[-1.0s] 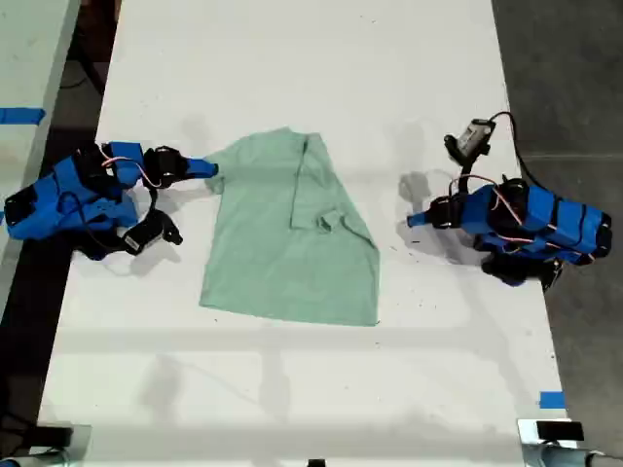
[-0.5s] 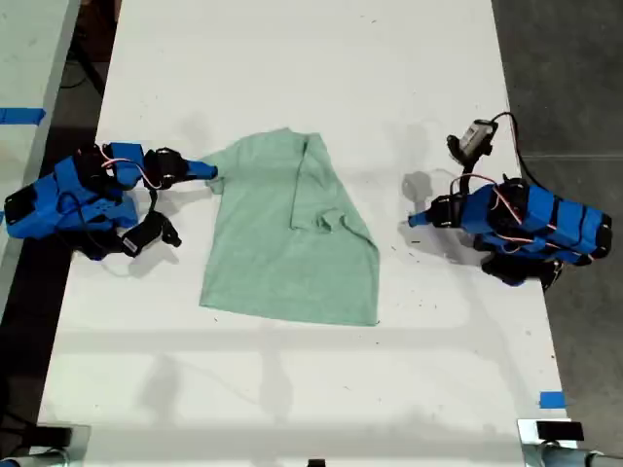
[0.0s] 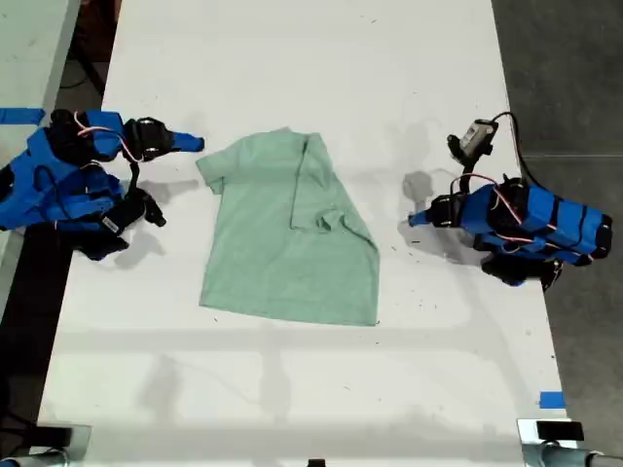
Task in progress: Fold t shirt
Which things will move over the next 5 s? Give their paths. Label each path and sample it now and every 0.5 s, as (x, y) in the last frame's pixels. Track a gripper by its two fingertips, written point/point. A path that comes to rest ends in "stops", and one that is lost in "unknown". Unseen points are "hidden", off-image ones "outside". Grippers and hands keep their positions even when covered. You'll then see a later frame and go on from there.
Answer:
robot's left gripper: (208, 146)/(208, 146) (213, 130)/(229, 130) (216, 158)/(223, 159) (214, 153)/(214, 153) (254, 166)/(255, 166) (276, 218)/(299, 227) (254, 149)/(272, 147) (210, 155)/(210, 155) (213, 164)/(213, 164) stops

